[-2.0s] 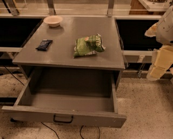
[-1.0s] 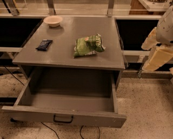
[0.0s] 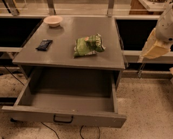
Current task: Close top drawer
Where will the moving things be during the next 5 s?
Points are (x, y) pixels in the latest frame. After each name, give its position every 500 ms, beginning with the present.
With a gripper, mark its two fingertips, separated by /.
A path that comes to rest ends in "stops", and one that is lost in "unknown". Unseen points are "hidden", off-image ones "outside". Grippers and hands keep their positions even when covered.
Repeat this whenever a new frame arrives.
yellow-fingered robot gripper: (142, 54)/(143, 56) (149, 65)/(150, 67) (152, 75)/(152, 77) (153, 85)/(153, 87) (153, 94)/(154, 97) (150, 108)/(150, 110) (144, 111)/(144, 113) (134, 120)/(135, 123) (129, 127)/(130, 129) (125, 132)/(126, 134) (122, 132)/(123, 135)

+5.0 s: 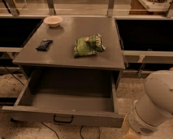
gray top drawer: (67, 97) (67, 97) (67, 97) (67, 97) (67, 97) (67, 97) (67, 97) (68, 92) stops
yellow-fingered robot gripper: (122, 132)/(123, 135) (120, 131)/(121, 134) (120, 133)/(121, 136) (118, 135)/(119, 138) (118, 135)/(119, 138) (118, 133)/(120, 138) (118, 125)/(123, 138) (120, 117)/(126, 138) (122, 121)/(124, 138) (119, 131)/(120, 138) (114, 132)/(115, 136)

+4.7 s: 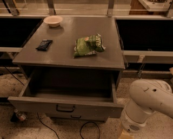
yellow-fingered robot gripper: (118, 134)/(119, 138) (112, 131)/(113, 134) (111, 129)/(112, 132) (111, 129)/(112, 132) (111, 124)/(113, 136) (111, 117)/(115, 138) (113, 113)/(117, 138) (111, 118)/(114, 138) (111, 125)/(112, 136) (109, 128)/(110, 130) (106, 122)/(107, 124)

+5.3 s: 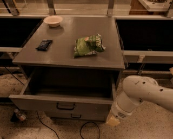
gray top drawer: (68, 90) (68, 90) (68, 90) (68, 90) (69, 86) stops
yellow-fingered robot gripper: (106, 121)/(107, 124) (106, 121)/(107, 124) (107, 119)/(107, 127) (108, 115)/(108, 133) (111, 105)/(110, 138) (110, 109)/(109, 136) (107, 118)/(106, 128) (106, 120)/(107, 123) (106, 116)/(107, 118) (105, 113)/(106, 115) (105, 111)/(106, 113)

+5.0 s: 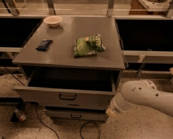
gray top drawer: (69, 86) (69, 86) (69, 86) (69, 86) (69, 86) (69, 86) (69, 86) (71, 80) stops
yellow-fingered robot gripper: (105, 111)/(106, 113) (105, 110)/(106, 112) (104, 109)/(105, 111) (103, 108)/(104, 110) (103, 108)/(104, 110) (102, 108)/(103, 110) (106, 102)/(101, 116) (109, 94)/(99, 122) (108, 97)/(99, 120) (104, 105)/(102, 113) (102, 107)/(103, 109)

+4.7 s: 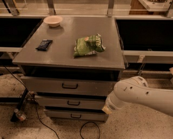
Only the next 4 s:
yellow-fingered robot gripper: (102, 108)/(103, 110) (102, 107)/(103, 109) (102, 106)/(103, 108) (102, 105)/(103, 107) (101, 103)/(102, 105) (98, 101)/(99, 102) (95, 98)/(96, 100) (94, 96)/(94, 98) (94, 96)/(95, 98)

